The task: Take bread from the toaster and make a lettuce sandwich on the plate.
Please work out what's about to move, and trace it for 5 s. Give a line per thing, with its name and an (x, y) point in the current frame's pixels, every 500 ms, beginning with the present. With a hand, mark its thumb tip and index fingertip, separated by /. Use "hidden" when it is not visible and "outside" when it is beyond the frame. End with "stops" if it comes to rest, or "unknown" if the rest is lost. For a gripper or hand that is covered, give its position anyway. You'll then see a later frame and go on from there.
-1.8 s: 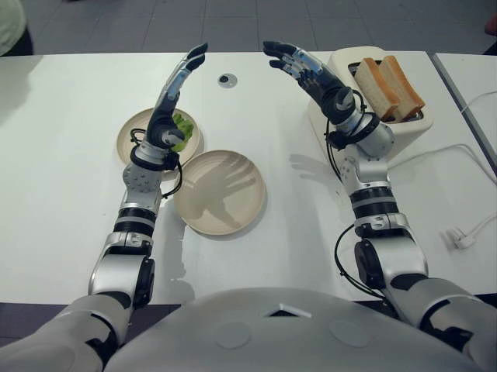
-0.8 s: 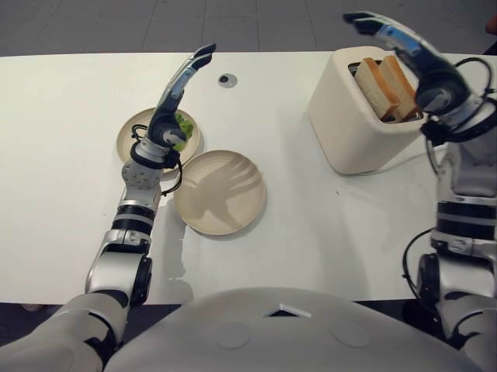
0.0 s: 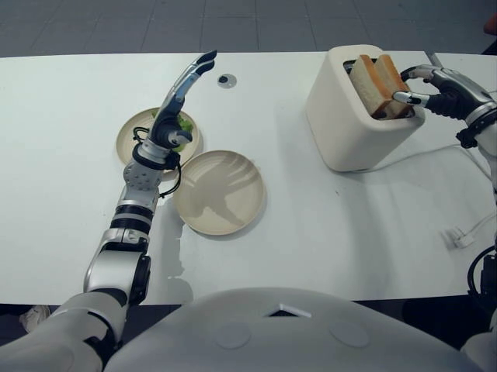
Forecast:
bread slice: (391, 88) (384, 84) (383, 86) (382, 87) (381, 88) (381, 86) (391, 19) (326, 42) (231, 185) (226, 188) (222, 191)
bread slice: (370, 88) (367, 88) (364, 88) (361, 89) (358, 89) (360, 90) stops
cream toaster: (362, 109) (358, 106) (357, 107) (357, 108) (356, 109) (353, 109) stops
left robot hand: (191, 138)/(213, 64) (195, 141)/(217, 68) (199, 143)/(221, 72) (202, 146)/(225, 76) (207, 148)/(230, 80) (209, 150)/(232, 81) (209, 150)/(231, 81) (156, 119)/(144, 45) (171, 151)/(154, 118) (168, 151)/(155, 122) (166, 150)/(157, 127)
right robot hand: (393, 96)/(402, 77) (392, 88)/(397, 81) (387, 90)/(393, 74) (382, 92)/(389, 67) (376, 95)/(385, 60) (377, 83)/(385, 64) (423, 19)/(435, 6) (365, 26)/(374, 9) (233, 164)/(230, 153) (237, 159)/(221, 141) (241, 154)/(212, 130)

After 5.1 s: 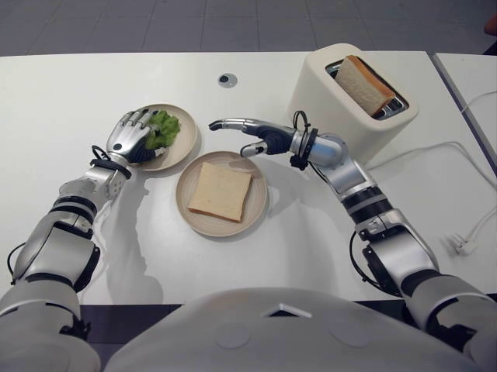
bread slice: (363, 88) (363, 88) (363, 88) (363, 88) (362, 88) (361, 85) (339, 51) (255, 132) (227, 175) (230, 179) (231, 179)
green lettuce leaf: (160, 132) (196, 142) (223, 169) (232, 182) (233, 181) (233, 181) (233, 181) (233, 181) (232, 182) (235, 180) (236, 179)
left robot hand: (165, 150)/(157, 128) (195, 158)/(195, 139) (212, 182)/(218, 164) (215, 203)/(226, 171) (210, 209)/(228, 166) (205, 209)/(226, 164) (175, 186)/(198, 123) (133, 188)/(172, 101) (186, 233)/(230, 181) (214, 238)/(252, 199) (201, 273)/(228, 250)
right robot hand: (241, 153)/(210, 127) (257, 137)/(225, 108) (275, 121)/(241, 90) (320, 84)/(295, 45) (349, 84)/(346, 43) (358, 94)/(367, 64) (351, 47)/(364, 20) (266, 120)/(271, 103) (233, 162)/(235, 147) (239, 136)/(242, 115) (290, 191)/(282, 181)

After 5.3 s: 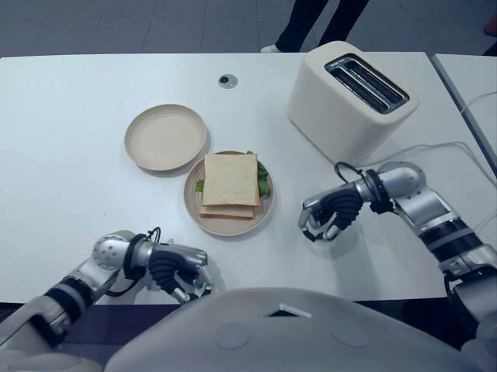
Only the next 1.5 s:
bread slice: (228, 191) (246, 144) (249, 135) (249, 135)
bread slice: (231, 180) (248, 138) (251, 129) (251, 129)
green lettuce leaf: (236, 180) (258, 140) (262, 133) (262, 133)
beige plate: (229, 193) (250, 143) (255, 133) (255, 133)
left robot hand: (189, 301)/(209, 289) (222, 181)/(228, 171) (178, 144)/(201, 87) (140, 135)/(178, 41)
right robot hand: (326, 237)/(311, 238) (278, 162)/(270, 156) (329, 107)/(275, 80) (374, 77)/(285, 36)

